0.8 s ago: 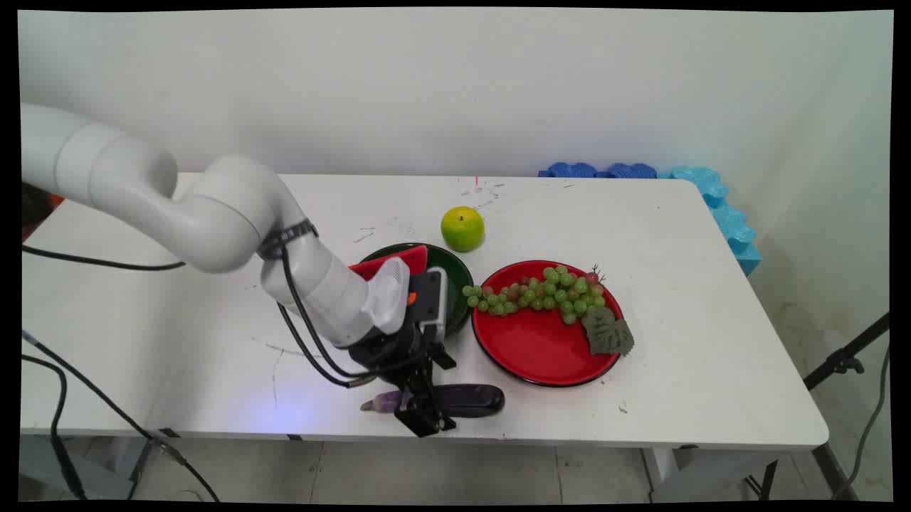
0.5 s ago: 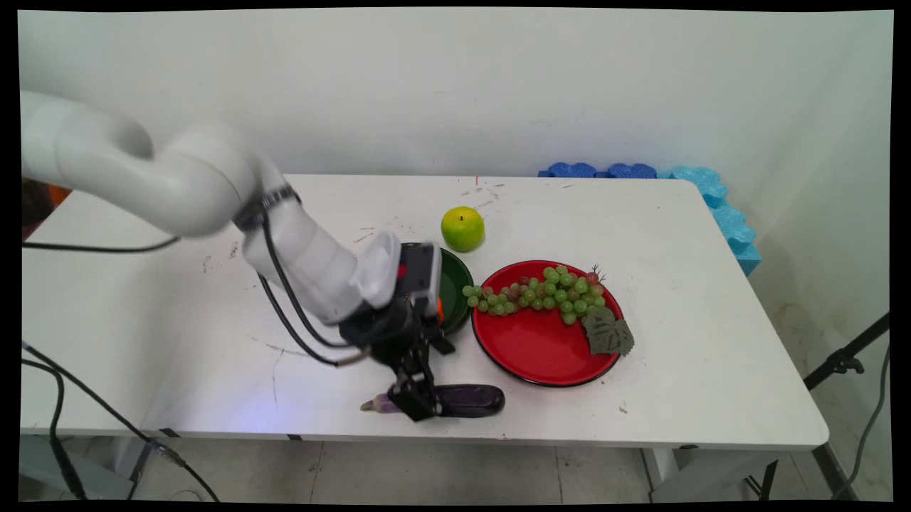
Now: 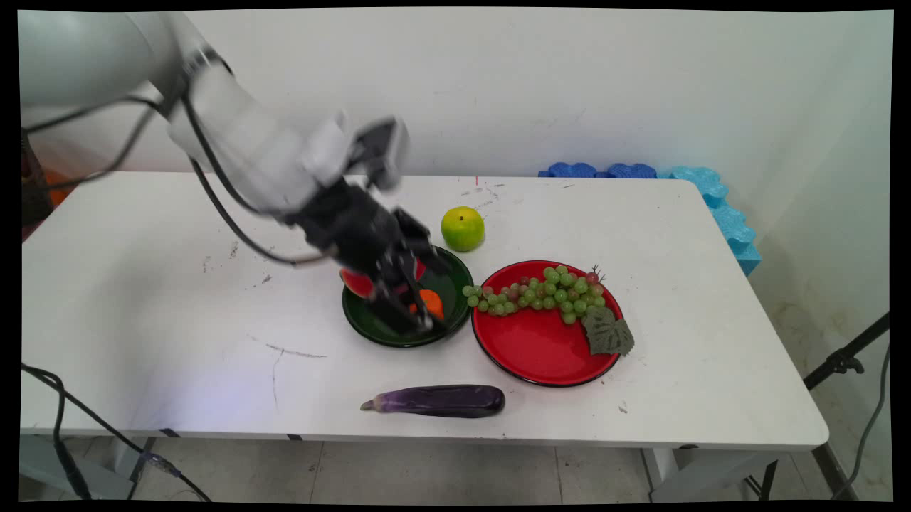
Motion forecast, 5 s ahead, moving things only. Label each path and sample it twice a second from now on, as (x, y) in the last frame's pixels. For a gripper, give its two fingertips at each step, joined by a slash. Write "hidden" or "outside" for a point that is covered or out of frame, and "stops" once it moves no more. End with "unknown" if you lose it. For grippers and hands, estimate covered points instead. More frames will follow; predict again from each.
small orange fruit: (426, 310) (426, 310) (426, 310) (426, 310) (426, 310) (426, 310) (426, 310) (428, 308) (434, 302) (439, 309) (444, 317)
black robot gripper: (440, 330)/(444, 270) (402, 273)/(412, 216) (381, 253)/(394, 197) (374, 246)/(388, 190) (413, 270)/(421, 215) (415, 306)/(425, 253) (419, 323)/(430, 274) (429, 321)/(435, 288) (436, 313)/(440, 282) (443, 322)/(446, 289) (450, 331)/(452, 296)

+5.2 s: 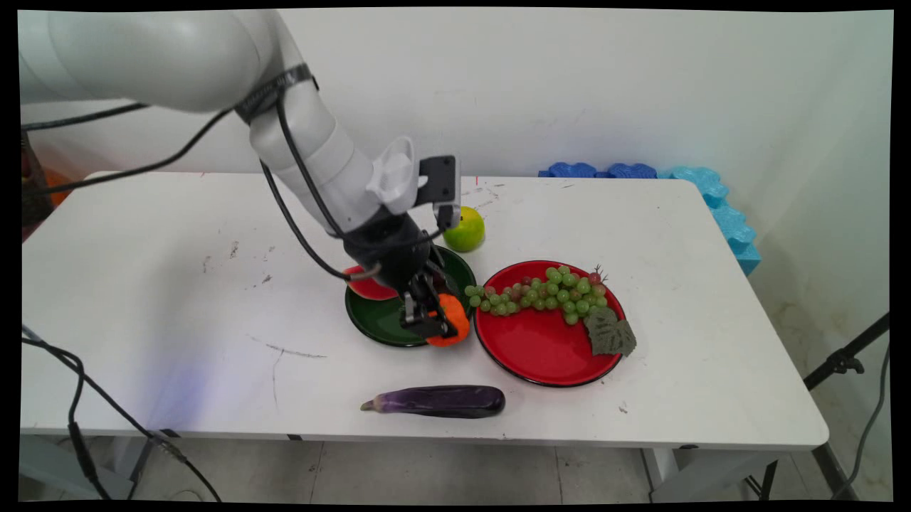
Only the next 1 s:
small orange fruit: (446, 320) (447, 340) (451, 354)
black robot gripper: (453, 334)/(454, 299) (454, 353)/(454, 319) (457, 367)/(455, 335)

